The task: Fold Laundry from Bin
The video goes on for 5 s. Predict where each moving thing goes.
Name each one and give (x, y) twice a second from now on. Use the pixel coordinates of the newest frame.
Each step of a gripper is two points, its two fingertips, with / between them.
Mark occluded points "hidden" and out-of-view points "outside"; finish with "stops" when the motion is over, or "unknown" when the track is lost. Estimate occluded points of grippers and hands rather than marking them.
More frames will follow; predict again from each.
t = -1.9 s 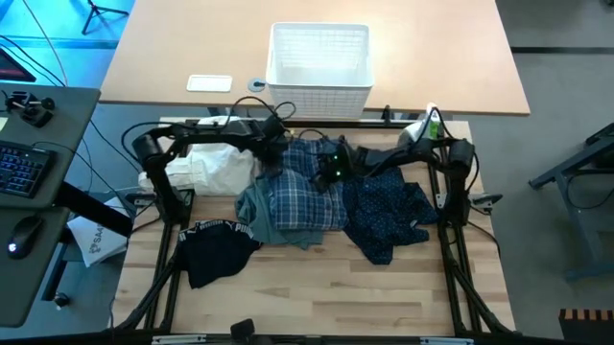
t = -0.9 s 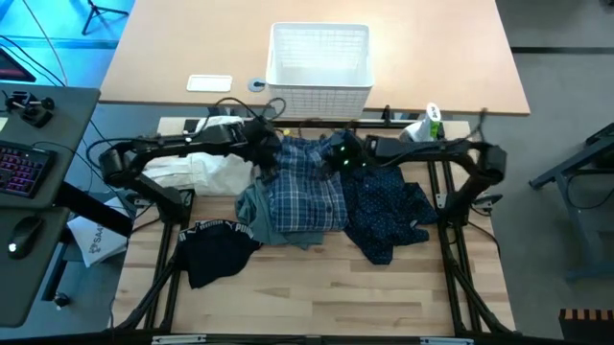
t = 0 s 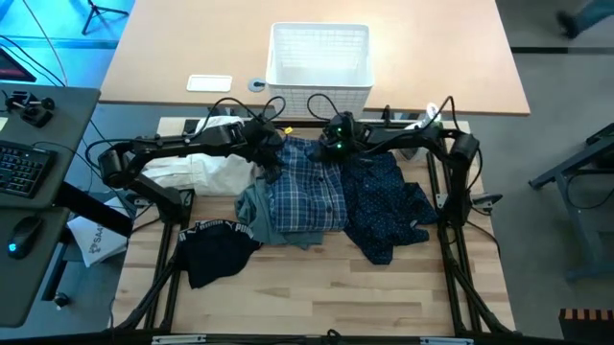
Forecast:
robot's left gripper: (283, 164)/(283, 164) (287, 158)/(287, 158) (288, 165)/(288, 165) (281, 169)/(281, 169) (288, 174)/(288, 174) (279, 180)/(279, 180) (285, 172)/(285, 172) (285, 164)/(285, 164) (289, 175)/(289, 175) (288, 169)/(288, 169) (287, 165)/(287, 165)
robot's right gripper: (307, 158)/(310, 159) (317, 140)/(317, 140) (322, 132)/(328, 129) (321, 147)/(325, 145) (318, 158)/(318, 158) (334, 138)/(337, 137) (319, 149)/(321, 148) (330, 139)/(332, 138) (324, 145)/(332, 143) (316, 151)/(323, 150) (304, 150)/(304, 150)

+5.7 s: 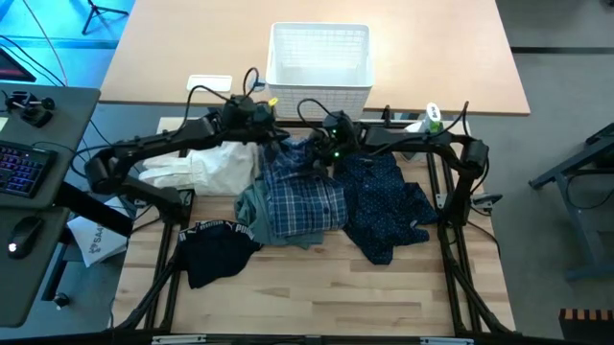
robot's left gripper: (289, 134)/(290, 136) (297, 149)/(297, 154) (287, 154)/(287, 154) (289, 151)/(289, 151) (295, 152)/(295, 152) (299, 147)/(299, 147) (302, 146)/(302, 148) (305, 139)/(308, 145) (306, 130)/(306, 130) (304, 141)/(304, 142) (303, 150)/(303, 151)
robot's right gripper: (299, 169)/(299, 169) (299, 170)/(299, 170) (313, 170)/(313, 170) (316, 165)/(317, 164) (327, 155)/(333, 149) (312, 146)/(315, 137) (315, 140)/(315, 140) (318, 144)/(318, 144) (324, 149)/(324, 148) (319, 162)/(324, 154) (317, 148)/(324, 143)

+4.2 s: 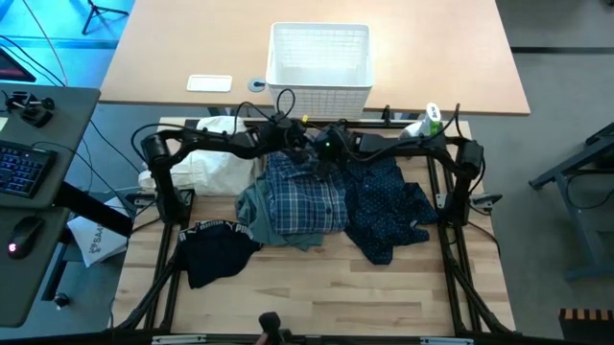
robot's left gripper: (305, 133)/(306, 134) (303, 148)/(303, 149) (302, 149)/(303, 152) (291, 133)/(294, 139) (298, 129)/(299, 135) (313, 141)/(312, 151) (312, 146)/(311, 153) (297, 146)/(297, 146) (290, 139)/(290, 139) (284, 148)/(284, 149) (287, 130)/(287, 131)
robot's right gripper: (318, 154)/(320, 151) (321, 151)/(328, 145) (315, 156)/(320, 152) (316, 153)/(316, 152) (326, 159)/(326, 159) (323, 168)/(323, 168) (330, 160)/(330, 160) (333, 158)/(333, 158) (333, 159)/(333, 159) (331, 161)/(332, 159) (311, 164)/(312, 162)

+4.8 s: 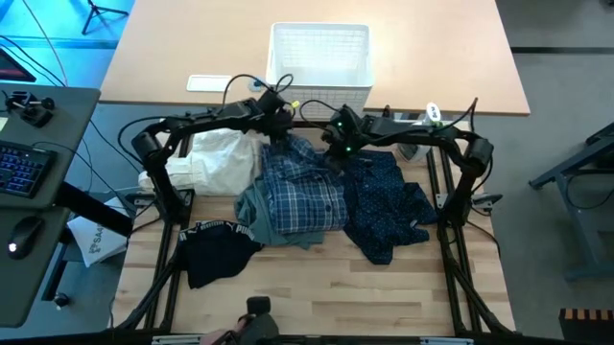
robot's left gripper: (285, 132)/(286, 133) (294, 137)/(294, 140) (299, 160)/(299, 162) (296, 154)/(296, 155) (277, 153)/(277, 154) (270, 144)/(270, 145) (277, 152)/(277, 153) (274, 156)/(274, 156) (269, 153)/(269, 153) (269, 153)/(269, 154) (278, 162)/(278, 162)
robot's right gripper: (319, 164)/(321, 160) (304, 171)/(306, 168) (315, 168)/(318, 161) (315, 173)/(316, 165) (301, 178)/(301, 170) (315, 128)/(315, 127) (334, 135)/(337, 134) (318, 153)/(321, 146) (300, 159)/(302, 154) (323, 138)/(327, 137) (333, 153)/(337, 146)

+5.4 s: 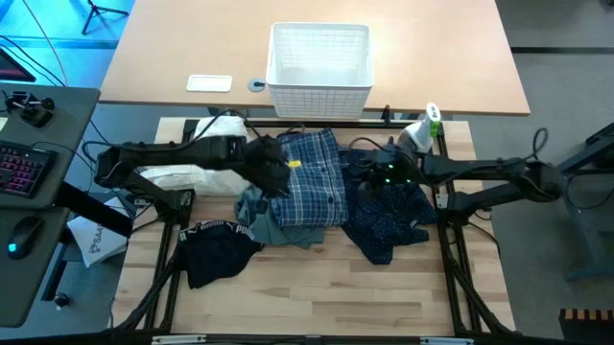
blue plaid shirt: (305, 179) (305, 179) (305, 178) (306, 174) (311, 167) (317, 166) (326, 165) (336, 165) (325, 175) (321, 182) (319, 186)
robot's left gripper: (290, 194)/(288, 198) (300, 215)/(292, 231) (299, 202)/(294, 214) (297, 199)/(297, 199) (303, 177)/(303, 177) (309, 175)/(309, 175) (292, 145)/(295, 153) (255, 103)/(260, 112) (243, 106)/(247, 115) (281, 159)/(283, 167) (298, 218)/(296, 222)
robot's right gripper: (351, 182)/(354, 177) (354, 182)/(357, 176) (355, 186)/(358, 181) (355, 181)/(356, 174) (330, 195)/(328, 174) (319, 186)/(318, 173) (329, 152)/(329, 151) (345, 121)/(345, 120) (335, 170)/(335, 170) (328, 221)/(328, 220) (332, 201)/(332, 201)

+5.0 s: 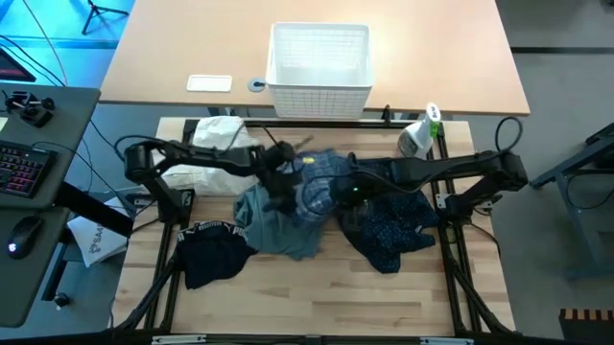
blue plaid shirt: (319, 186) (318, 186) (317, 185) (318, 186) (326, 194) (332, 200) stops
robot's left gripper: (298, 218)/(296, 222) (294, 185)/(294, 185) (301, 107)/(301, 107) (298, 118)/(298, 118) (319, 199)/(319, 199) (307, 183)/(307, 183) (312, 178)/(312, 178) (306, 198)/(306, 198) (305, 191)/(305, 191) (300, 202)/(300, 202) (292, 195)/(292, 195)
robot's right gripper: (332, 201)/(332, 201) (342, 182)/(342, 181) (343, 129)/(344, 128) (327, 199)/(327, 198) (329, 194)/(329, 194) (334, 193)/(334, 192) (328, 186)/(329, 184) (348, 183)/(352, 175) (346, 198)/(346, 198) (344, 187)/(344, 185) (333, 218)/(330, 199)

